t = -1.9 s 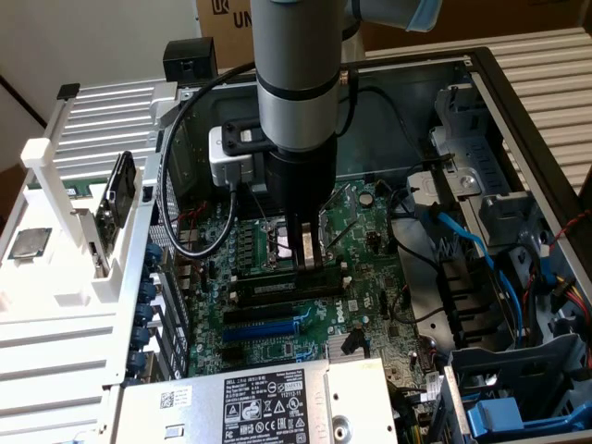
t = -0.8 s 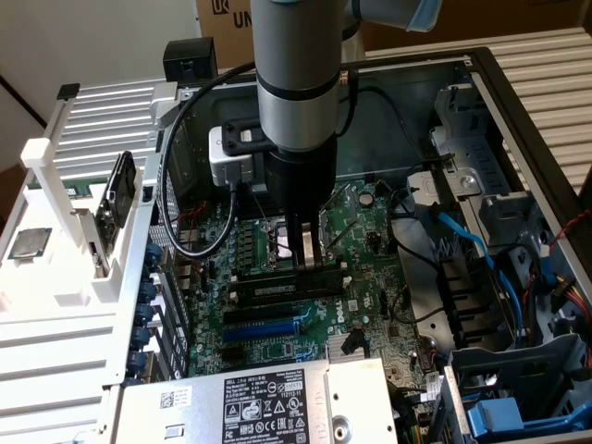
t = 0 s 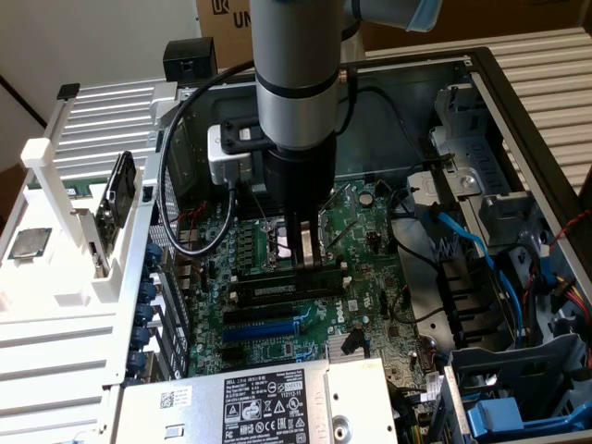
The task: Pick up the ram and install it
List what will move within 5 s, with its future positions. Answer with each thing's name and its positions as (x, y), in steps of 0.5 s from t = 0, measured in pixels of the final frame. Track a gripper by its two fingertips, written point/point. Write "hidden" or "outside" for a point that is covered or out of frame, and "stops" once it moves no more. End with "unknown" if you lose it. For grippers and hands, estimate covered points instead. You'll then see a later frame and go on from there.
black robot gripper: (305, 293)/(302, 277) (303, 288)/(300, 271) (301, 284)/(299, 267) (301, 281)/(298, 265) (301, 281)/(298, 265) (300, 279)/(298, 266) (300, 275)/(299, 269) (300, 274)/(299, 270) stops

